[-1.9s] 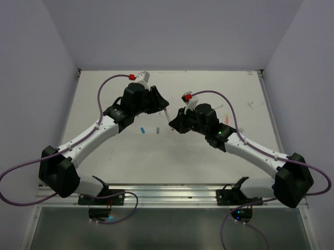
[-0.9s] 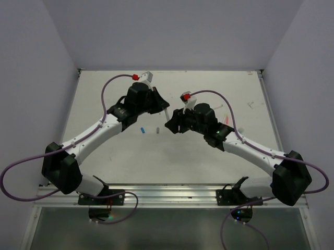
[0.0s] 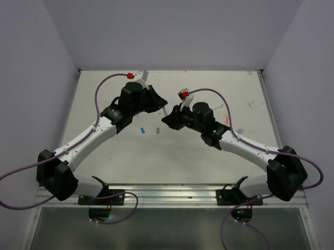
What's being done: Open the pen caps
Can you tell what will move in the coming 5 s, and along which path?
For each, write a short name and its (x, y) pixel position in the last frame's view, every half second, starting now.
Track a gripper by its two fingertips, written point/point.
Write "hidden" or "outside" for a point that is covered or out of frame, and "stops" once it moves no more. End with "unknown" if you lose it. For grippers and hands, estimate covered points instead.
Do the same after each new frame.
white marker with orange end: (166, 116) (166, 132) (168, 140) (176, 134) (179, 131) (179, 132) (176, 126) (161, 110) (152, 106) (148, 107) (144, 108)
robot's left gripper: (164, 101)/(165, 101) (161, 96)/(162, 96) (131, 47)/(132, 46) (148, 107)/(149, 107) (151, 124)/(152, 124) (148, 130)/(151, 130) (148, 128)/(152, 127) (131, 107)/(144, 104) (114, 126)/(131, 121) stops
robot's right gripper: (163, 120)/(164, 119) (162, 118)/(163, 118) (168, 148)/(169, 147) (176, 138)/(178, 137) (178, 137)/(179, 137) (178, 138)/(179, 137) (175, 133)/(177, 133) (159, 114)/(161, 114) (146, 111)/(147, 111) (144, 108)/(147, 108) (147, 110)/(155, 109)

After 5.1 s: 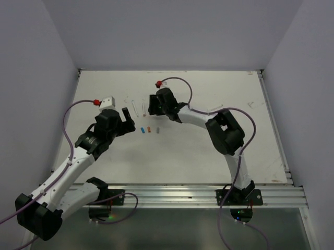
white marker with purple end: hidden (218, 135) (218, 135) (217, 134) (204, 131) (172, 129) (163, 127) (161, 128) (161, 127) (160, 126) (159, 122)
purple pen cap: hidden hidden hidden hidden hidden (170, 118) (160, 116) hidden hidden hidden hidden
robot's left gripper: (116, 127)/(133, 122) (117, 122)/(135, 118) (123, 124)/(141, 122) (126, 128)/(143, 126) (134, 121)/(150, 119) (149, 118)/(162, 115) (156, 115)/(164, 112) (159, 114)/(162, 113) (159, 114)/(162, 113) (160, 114)/(162, 113) (158, 108)/(160, 108)
robot's right gripper: (149, 109)/(157, 109) (198, 117)/(207, 118) (212, 135)/(220, 137) (211, 136)/(217, 138) (209, 135)/(209, 135) (172, 132)/(173, 132) (164, 130)/(165, 130) (161, 130)/(162, 130) (161, 130)/(161, 130) (159, 131)/(162, 130) (155, 126)/(157, 126)

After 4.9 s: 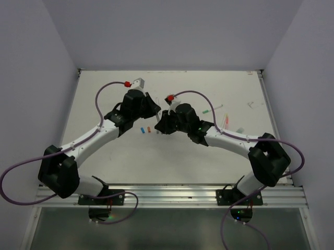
white marker with purple end: (159, 122) (160, 119) (161, 125) (165, 134) (174, 128) (181, 123) (181, 123) (180, 124) (171, 113) (160, 107) (151, 106)
robot's left gripper: (159, 109)/(160, 108) (157, 105)/(158, 104) (157, 97)/(158, 96) (124, 41)/(126, 40) (147, 102)/(148, 102) (156, 125)/(158, 124) (154, 127)/(156, 127) (152, 127)/(155, 127) (150, 118)/(156, 117) (123, 109)/(141, 105) (118, 118)/(136, 114)
robot's right gripper: (156, 126)/(157, 126) (156, 125)/(157, 124) (157, 119)/(158, 119) (165, 146)/(166, 146) (174, 131)/(176, 131) (178, 128)/(179, 128) (178, 129)/(180, 128) (177, 130)/(179, 130) (171, 119)/(172, 119) (156, 108)/(158, 108) (149, 106)/(150, 106)

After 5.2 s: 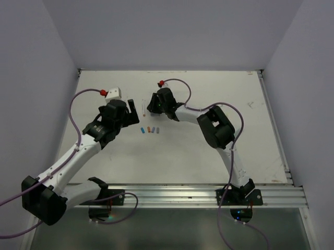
white marker with green cap: (212, 109) (212, 109) (212, 109) (212, 109) hidden hidden hidden (167, 108) (161, 111) stops
robot's left gripper: (117, 119)/(135, 115) (116, 121)/(134, 117) (118, 121)/(137, 117) (120, 122)/(138, 118) (120, 122)/(138, 118) (120, 122)/(138, 118) (139, 118)/(155, 116) (153, 109)/(166, 106) (159, 106)/(163, 104) stops
robot's right gripper: (148, 108)/(150, 108) (151, 107)/(155, 107) (195, 98)/(201, 100) (202, 111)/(207, 113) (203, 110)/(207, 113) (205, 111)/(207, 112) (187, 122)/(188, 122) (167, 119)/(168, 119) (165, 121)/(166, 120) (163, 122)/(164, 121) (161, 121)/(163, 120)

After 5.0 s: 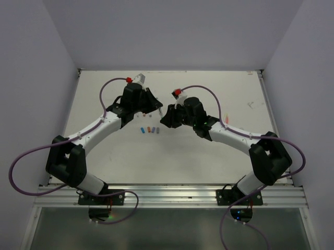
white marker with green cap: (160, 111) (159, 108) (159, 100) (154, 83) (144, 62) (154, 93) (157, 96) (158, 97) (159, 98) (161, 99) (157, 89)
robot's left gripper: (160, 106)/(162, 105) (159, 103)/(160, 102) (158, 94)/(159, 93) (143, 59)/(144, 58) (141, 53)/(142, 52) (155, 90)/(156, 89) (158, 91)/(159, 91) (158, 91)/(159, 90) (158, 91)/(159, 91) (159, 92)/(160, 92) (154, 82)/(156, 81)
robot's right gripper: (160, 121)/(163, 120) (161, 119)/(162, 119) (162, 114)/(163, 113) (166, 137)/(166, 137) (168, 140)/(168, 140) (159, 114)/(168, 109) (157, 111)/(164, 107) (158, 108)/(159, 107) (158, 110)/(160, 110) (161, 113)/(162, 112) (163, 119)/(164, 118)

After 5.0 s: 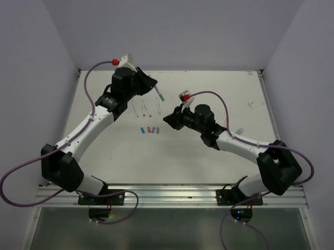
white marker with green cap: (157, 89) (139, 60) (152, 81) (158, 93) stops
robot's left gripper: (154, 82)/(156, 81) (132, 47)/(134, 46) (150, 79)/(152, 79) (158, 87)/(160, 86) (158, 88)/(159, 87) (158, 88)/(159, 88) (158, 88)/(160, 88) (159, 95)/(163, 94) (160, 94)/(163, 94) stops
robot's right gripper: (163, 119)/(164, 118) (173, 145)/(173, 145) (164, 123)/(173, 118) (158, 109)/(166, 104) (160, 107)/(164, 105) (159, 106)/(164, 104) (160, 106)/(161, 105) stops

